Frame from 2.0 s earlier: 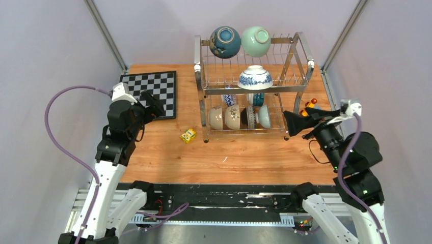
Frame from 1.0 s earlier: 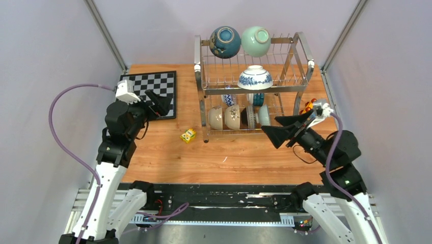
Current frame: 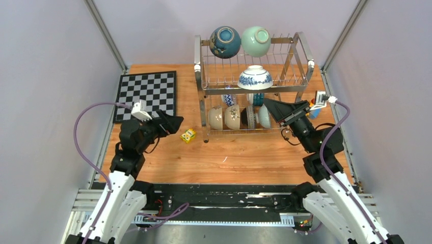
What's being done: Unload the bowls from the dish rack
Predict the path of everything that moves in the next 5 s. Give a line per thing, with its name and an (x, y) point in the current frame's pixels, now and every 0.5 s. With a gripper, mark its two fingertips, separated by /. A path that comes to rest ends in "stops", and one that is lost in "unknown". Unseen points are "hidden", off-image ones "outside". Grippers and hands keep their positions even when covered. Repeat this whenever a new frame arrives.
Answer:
blue-and-white floral bowl: (255, 78) (255, 78) (255, 78) (255, 78) (255, 78) (255, 78) (255, 77) (255, 76) (254, 72) (253, 67) (253, 54)
robot's right gripper: (263, 98)/(265, 99) (265, 85)/(265, 89) (263, 84)/(262, 87) (261, 82)/(260, 85) (259, 82)/(258, 84) (259, 80)/(257, 81) (258, 80)/(258, 80) (256, 80)/(256, 80) (254, 77)/(254, 77) (252, 71)/(252, 71) (249, 63)/(249, 63)

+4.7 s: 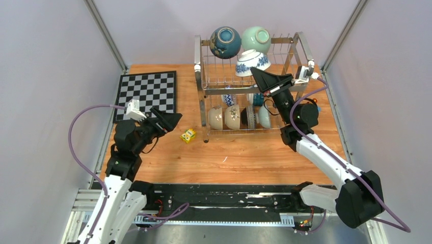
blue-and-white floral bowl: (252, 63) (254, 45) (231, 103) (222, 146) (232, 159) (231, 168) (227, 174) (223, 176) (223, 176) (220, 174) (198, 157)
robot's left gripper: (169, 120)/(181, 114) (155, 105)/(169, 98) (150, 109)/(166, 101) (161, 123)/(178, 121) (171, 141)/(189, 146) (191, 150)/(210, 158) (199, 158)/(216, 167) (202, 163)/(215, 170) (206, 169)/(215, 175) (211, 169)/(211, 170) (204, 162)/(204, 162)
robot's right gripper: (251, 68)/(251, 68) (250, 57)/(250, 57) (213, 138)/(213, 138) (227, 162)/(227, 162) (237, 173)/(237, 173) (237, 182)/(237, 182) (236, 186)/(236, 186) (232, 188)/(232, 188) (230, 187)/(230, 187) (229, 188)/(229, 188) (227, 198)/(222, 175)

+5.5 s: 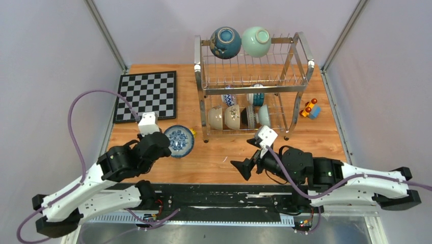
blue-and-white floral bowl: (178, 142) (171, 139) (164, 137) (163, 134) stops
robot's left gripper: (164, 141)/(165, 141) (150, 146)/(150, 146) (153, 145)/(153, 145) (154, 143)/(154, 142) (153, 144)/(154, 142) (153, 145)/(156, 139) (140, 130)/(154, 117) (146, 117)/(162, 108) (160, 117)/(174, 112) (162, 122)/(176, 117) (165, 127)/(178, 122)
robot's right gripper: (230, 162)/(245, 142) (234, 163)/(251, 150) (241, 164)/(256, 152) (244, 167)/(259, 155) (243, 168)/(257, 156) (242, 169)/(257, 157) (246, 154)/(262, 142) (238, 126)/(259, 110) (254, 122)/(274, 112) (263, 135)/(277, 133) (263, 125)/(274, 126)

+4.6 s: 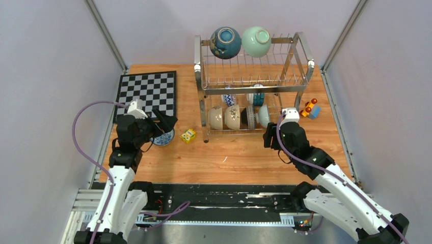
robot's left gripper: (163, 123)/(176, 118) (165, 127)/(178, 122) (168, 130)/(180, 124) (170, 129)/(181, 123) (170, 128)/(181, 122) (171, 131)/(182, 124) stops
robot's right gripper: (264, 135)/(277, 135) (265, 122)/(275, 123) (266, 120)/(273, 120) (266, 117)/(273, 117) (263, 119)/(268, 119) (260, 117)/(264, 117) (259, 117)/(262, 117) (260, 116)/(262, 116) (260, 118)/(263, 118) (266, 116)/(266, 116) (265, 116)/(265, 116)

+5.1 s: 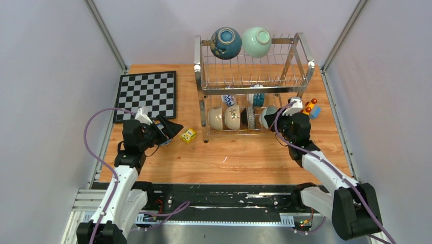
small pale green bowl: (268, 117) (266, 120) (267, 121) (269, 119) (267, 115) (260, 122) (255, 134) (252, 148) (248, 158) stops
robot's left gripper: (171, 132)/(182, 126) (171, 132)/(182, 126) (171, 132)/(182, 126) (171, 132)/(182, 126) (171, 133)/(182, 126) (169, 135)/(181, 128) (167, 140)/(179, 132) (168, 148)/(180, 140) stops
robot's right gripper: (265, 116)/(265, 116) (265, 115)/(265, 115) (269, 115)/(269, 115) (274, 113)/(274, 113) (274, 108)/(274, 108) (270, 112)/(270, 112) (251, 135)/(251, 135) (248, 143)/(248, 143) (248, 152)/(248, 152) (247, 154)/(247, 154) (241, 161)/(241, 161)

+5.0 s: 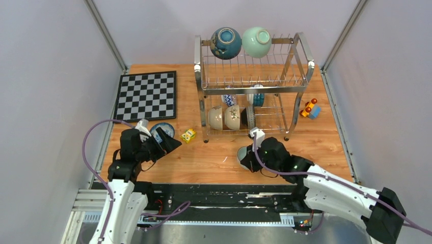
small pale green bowl: (248, 157) (251, 156) (254, 154) (254, 155) (253, 157) (250, 160) (246, 162) (237, 163) (228, 165) (222, 164) (218, 164)
robot's left gripper: (169, 151)/(181, 143) (169, 151)/(181, 143) (168, 151)/(181, 143) (166, 147)/(179, 140) (158, 148)/(172, 138) (164, 147)/(177, 137) (177, 146)/(192, 145) (192, 159)/(210, 161) (196, 161)/(214, 163) (200, 162)/(214, 164) (203, 163)/(209, 164)
robot's right gripper: (241, 162)/(241, 162) (246, 169)/(247, 168) (246, 164)/(255, 159) (264, 153)/(274, 154) (261, 155)/(267, 156) (263, 158)/(263, 158) (255, 161)/(255, 161) (244, 161)/(244, 161) (238, 163)/(238, 163) (233, 161)/(233, 161) (229, 161)/(229, 161)

